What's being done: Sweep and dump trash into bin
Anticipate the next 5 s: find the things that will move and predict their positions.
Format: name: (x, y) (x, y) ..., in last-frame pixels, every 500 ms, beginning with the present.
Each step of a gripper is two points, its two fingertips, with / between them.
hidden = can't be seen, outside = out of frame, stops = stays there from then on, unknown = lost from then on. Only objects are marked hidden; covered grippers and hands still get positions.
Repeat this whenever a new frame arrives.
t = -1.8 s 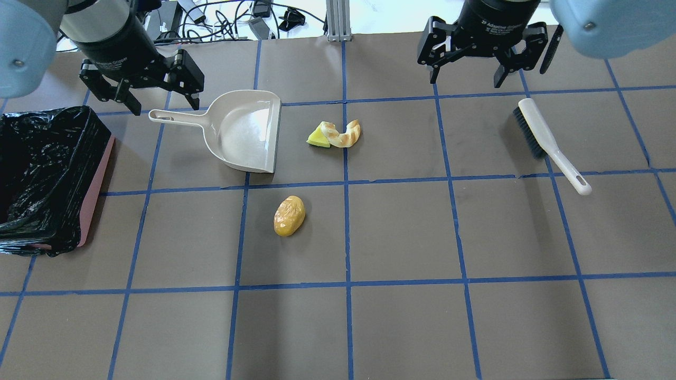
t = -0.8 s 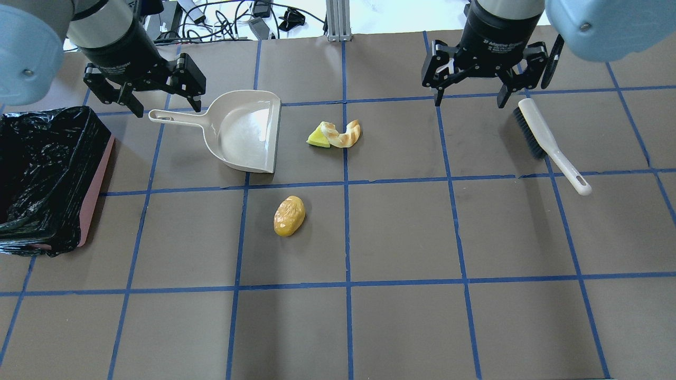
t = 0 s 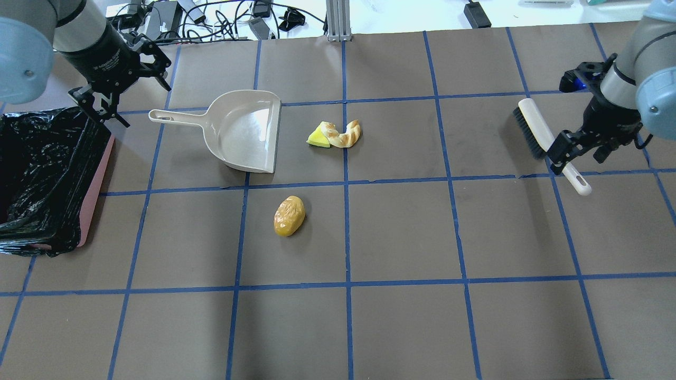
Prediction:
white brush with black bristles: (547, 141) (547, 141) (547, 141) (547, 141) (550, 139) (523, 136) (463, 146) (403, 149) (355, 150) (335, 151) (301, 144)
yellow sponge piece: (318, 136) (318, 136) (318, 136) (318, 136) (318, 136) (318, 136) (318, 136) (318, 136) (313, 137) (308, 137) (271, 136)
curved croissant: (342, 134) (342, 134) (342, 134) (342, 134) (342, 134) (342, 134) (342, 134) (342, 134) hidden hidden (288, 130)
robot's left gripper: (129, 123)/(168, 91) (150, 129)/(167, 92) (174, 128)/(181, 95) (170, 132)/(175, 102) (176, 134)/(179, 105) (178, 137)/(180, 108) (180, 139)/(182, 113) (184, 130)/(185, 119) (188, 122)/(189, 111) (195, 127)/(196, 117) (194, 129)/(196, 118)
robot's right gripper: (554, 170)/(594, 160) (563, 181)/(598, 170) (560, 184)/(590, 175) (563, 186)/(584, 180) (569, 184)/(580, 181) (532, 180)/(545, 179) (454, 190)/(467, 191) (375, 190)/(387, 192) (333, 194)/(344, 196) (328, 195)/(339, 197) (290, 186)/(301, 189)

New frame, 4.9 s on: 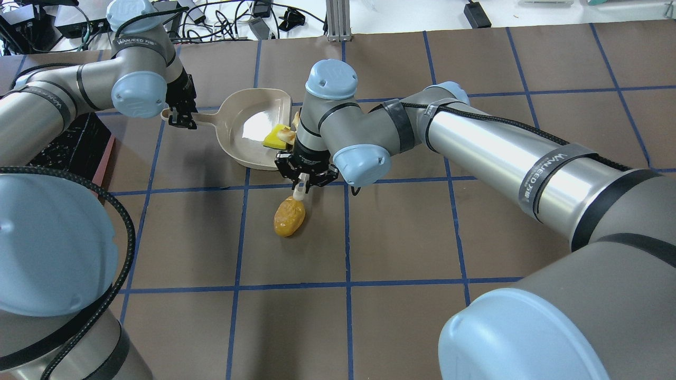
beige dustpan: (246, 127) (246, 127) (243, 127) (237, 147) (227, 187) (213, 213) (218, 208) (223, 205) (229, 204) (235, 202) (200, 184)
white brush with black bristles: (306, 146) (273, 134) (293, 142) (308, 171) (310, 222) (298, 244) (275, 232) (280, 226) (292, 221) (304, 217) (364, 191)
yellow sponge piece: (276, 138) (247, 126) (241, 125) (236, 142) (227, 179) (215, 205) (215, 204) (221, 205) (227, 207) (233, 209) (196, 190)
curved croissant: (293, 131) (264, 125) (263, 127) (259, 147) (249, 188) (234, 214) (227, 214) (234, 211) (243, 209) (252, 206) (217, 188)
golden potato-shaped lump: (289, 215) (289, 215) (289, 215) (289, 215) hidden hidden hidden hidden hidden (261, 172) (225, 154)
robot's left gripper: (194, 129)/(196, 118) (194, 129)/(196, 118) (193, 127)/(195, 117) (180, 134)/(184, 123) (172, 175)/(177, 164) (161, 206)/(166, 194) (162, 207)/(166, 195) (168, 205)/(172, 193) (172, 202)/(175, 189) (182, 201)/(185, 189) (182, 189)/(186, 177)
robot's right gripper: (300, 188)/(310, 191) (256, 173)/(267, 177) (277, 178)/(288, 182) (315, 216)/(328, 218) (302, 260)/(313, 265) (284, 283)/(295, 288) (261, 279)/(273, 282) (235, 266)/(248, 267) (255, 266)/(268, 267) (295, 269)/(307, 270) (358, 233)/(371, 234)

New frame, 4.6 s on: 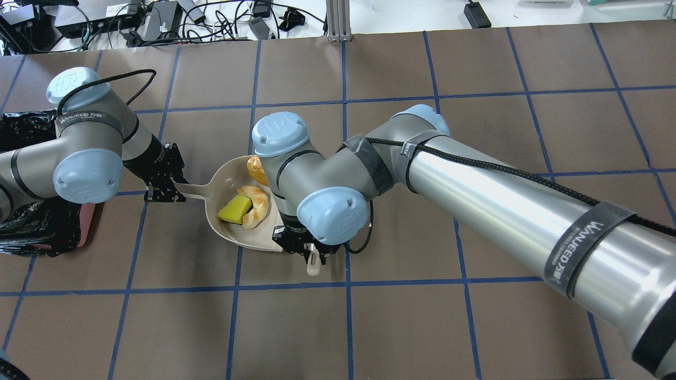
beige dustpan: (237, 202) (186, 178) (136, 154) (80, 133) (25, 126) (11, 123) (12, 119) (13, 108) (13, 98) (12, 87) (11, 80)
white brush with black bristles: (307, 215) (385, 183) (463, 150) (532, 123) (545, 124) (548, 129) stops
yellow sponge piece: (235, 209) (182, 183) (129, 158) (72, 136) (12, 125) hidden (1, 129) (2, 145) (23, 155) (36, 157) (37, 157)
curved croissant: (255, 206) (203, 182) (152, 158) (96, 138) (31, 130) (8, 131) (8, 135) (25, 165) (34, 182) stops
golden potato-shaped lump: (261, 172) (212, 147) (164, 122) (111, 102) (53, 101) (29, 107) (28, 115) (40, 161) (47, 186) stops
robot's left gripper: (183, 201)/(187, 189) (175, 177)/(180, 164) (100, 129)/(107, 116) (12, 111)/(21, 97) outside outside outside outside outside outside outside
robot's right gripper: (309, 263)/(321, 263) (378, 220)/(391, 220) (467, 180)/(480, 180) (539, 167)/(552, 167) (553, 167)/(565, 166) (559, 172)/(570, 171) (558, 174)/(570, 172) (553, 170)/(576, 168) (555, 148)/(599, 143) (579, 117)/(631, 112) (546, 94)/(604, 96)

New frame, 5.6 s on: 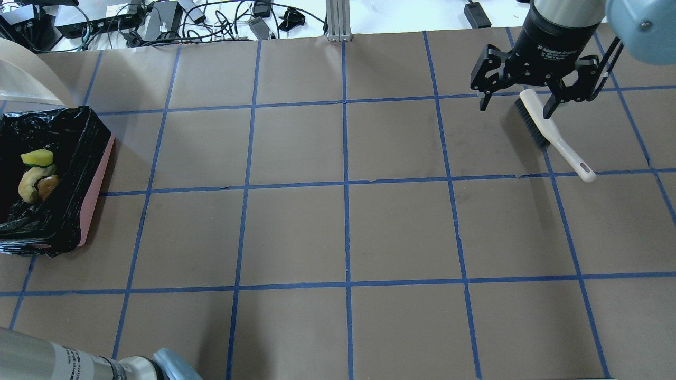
beige dustpan: (13, 78) (31, 80) (69, 82) (120, 89) (168, 101) (209, 113) (222, 123) (234, 133) (235, 129) (238, 122) (239, 120)
robot's left gripper: outside outside (4, 13)/(19, 7) (63, 39)/(74, 28) (119, 79)/(124, 65) (152, 118)/(154, 105) (174, 132)/(175, 121) (180, 136)/(181, 125) (181, 132)/(182, 121) (186, 128)/(188, 117) (189, 127)/(191, 116)

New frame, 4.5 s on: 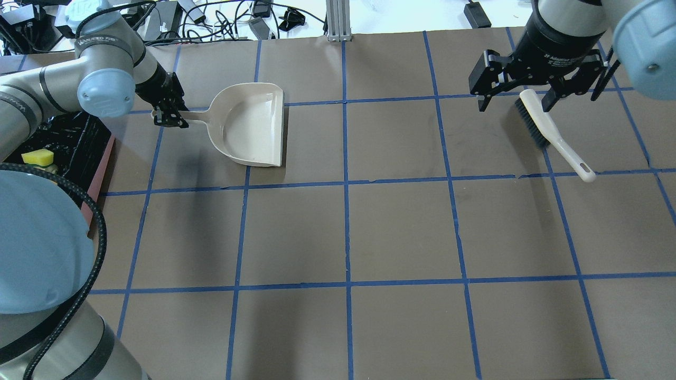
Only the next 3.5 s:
robot's left gripper: (186, 128)/(188, 117) (189, 127)/(191, 116) (189, 121)/(191, 110) (190, 127)/(190, 117) (187, 129)/(188, 118) (178, 134)/(179, 118) (178, 121)/(188, 106) (136, 98)/(175, 85)

